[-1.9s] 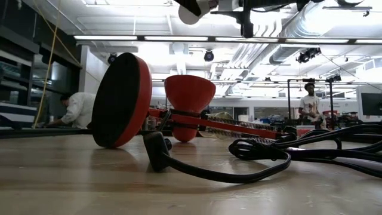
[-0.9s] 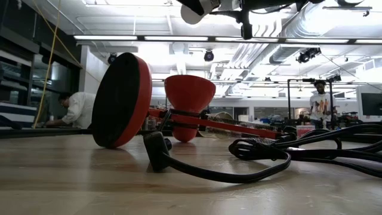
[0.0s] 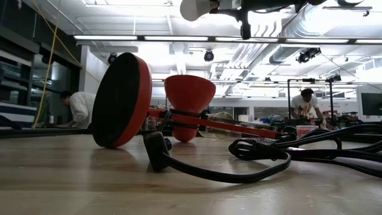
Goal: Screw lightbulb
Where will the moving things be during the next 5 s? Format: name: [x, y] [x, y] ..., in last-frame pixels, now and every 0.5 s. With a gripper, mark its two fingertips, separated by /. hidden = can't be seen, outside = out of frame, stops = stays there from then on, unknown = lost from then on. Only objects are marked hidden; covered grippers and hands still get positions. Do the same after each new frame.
white light bulb: [196, 7] hidden hidden hidden hidden hidden hidden hidden hidden [187, 76] hidden
right gripper: [209, 12]/[211, 4] [220, 0]/[221, 0] outside outside outside outside outside outside outside [252, 25]/[250, 9] [253, 26]/[251, 9]

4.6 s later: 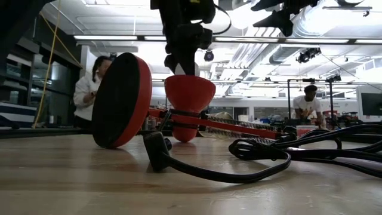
left gripper: [192, 78]/[184, 77] [191, 87]/[184, 86] [190, 96]/[183, 94] [189, 97]/[183, 95] [188, 96]/[182, 94] [190, 95]/[183, 94] [197, 91]/[187, 90] [213, 72]/[194, 70] [189, 62]/[186, 59] [187, 64]/[189, 59] [184, 65]/[187, 62]
right gripper: [252, 25]/[250, 9] [253, 26]/[251, 10] [253, 26]/[251, 10] [253, 26]/[251, 10] [253, 26]/[251, 10] [253, 26]/[251, 10] [253, 26]/[251, 10] [253, 26]/[250, 10] [246, 29]/[244, 15] [221, 46]/[220, 41] [203, 69]/[203, 66]

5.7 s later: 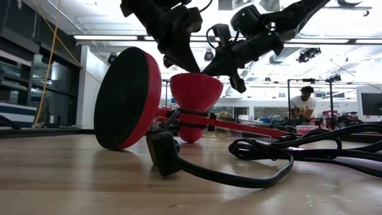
left gripper: [196, 77]/[201, 74] [193, 81]/[198, 78] [189, 85]/[196, 82] [188, 85]/[195, 82] [182, 87]/[189, 84] [178, 82]/[183, 79] [191, 65]/[195, 62] [197, 76]/[201, 74] [193, 85]/[199, 82] [188, 87]/[195, 84] [184, 87]/[191, 84]
right gripper: [200, 75]/[200, 72] [199, 78]/[199, 75] [198, 81]/[198, 78] [202, 82]/[202, 79] [207, 82]/[207, 79] [210, 78]/[209, 75] [205, 78]/[205, 75] [199, 79]/[199, 76] stops

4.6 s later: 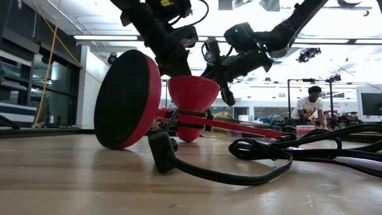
red desk lamp: [170, 107] [167, 106] [163, 105] [152, 107] [152, 107] [152, 107] [152, 107] [152, 107] [152, 107] [178, 107] [179, 107]
left gripper: [187, 88]/[194, 85] [183, 87]/[190, 84] [169, 88]/[177, 85] [167, 88]/[173, 85] [167, 49]/[169, 46] [170, 54]/[173, 51] [164, 75]/[168, 72] [142, 85]/[147, 83] [149, 99]/[153, 96] [175, 89]/[179, 86] [192, 83]/[197, 80]
right gripper: [196, 81]/[196, 78] [198, 81]/[198, 78] [200, 82]/[200, 79] [193, 67]/[192, 64] [200, 28]/[199, 24] [198, 39]/[197, 35] [179, 60]/[177, 56] [182, 69]/[180, 66] [217, 63]/[214, 61] [238, 64]/[234, 62] [217, 67]/[214, 64]

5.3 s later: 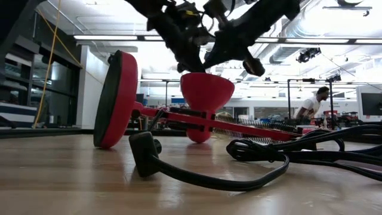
left gripper: [202, 79]/[207, 76] [194, 81]/[200, 78] [159, 21]/[162, 19] [135, 2]/[136, 0] [133, 4]/[134, 1] [132, 5]/[133, 2] [173, 36]/[176, 32] [208, 69]/[213, 65] [209, 86]/[217, 81] [200, 88]/[210, 85] [194, 89]/[204, 86]
right gripper: [204, 69]/[202, 66] [219, 60]/[215, 57] [256, 32]/[252, 28] outside outside outside outside [216, 57]/[214, 53] [208, 67]/[207, 63] [205, 71]/[203, 67] [204, 73]/[202, 70]

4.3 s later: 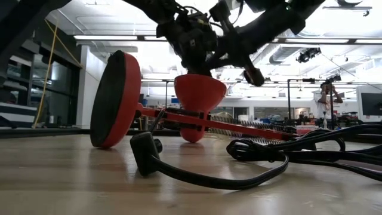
red desk lamp: [175, 107] [175, 107] [175, 107] [175, 107] [175, 106] [179, 104] [204, 102] stops
black power cord with switch: [263, 158] [263, 158] [263, 158] [263, 158] [263, 160] [271, 163] [312, 167] stops
left gripper: [202, 88]/[212, 84] [196, 89]/[206, 85] [191, 89]/[201, 86] [187, 89]/[196, 87] [183, 89]/[193, 87] [182, 87]/[191, 85] [187, 79]/[199, 78] [183, 71]/[192, 68] [190, 81]/[198, 78] [193, 87]/[201, 84] [193, 87]/[201, 85]
right gripper: [205, 70]/[204, 65] [204, 72]/[202, 69] [204, 75]/[201, 72] [207, 78]/[203, 75] [214, 81]/[210, 77] [220, 83]/[216, 78] [223, 78]/[220, 73] [216, 66]/[213, 61] [208, 74]/[205, 70] [209, 80]/[206, 76] [211, 82]/[208, 77]

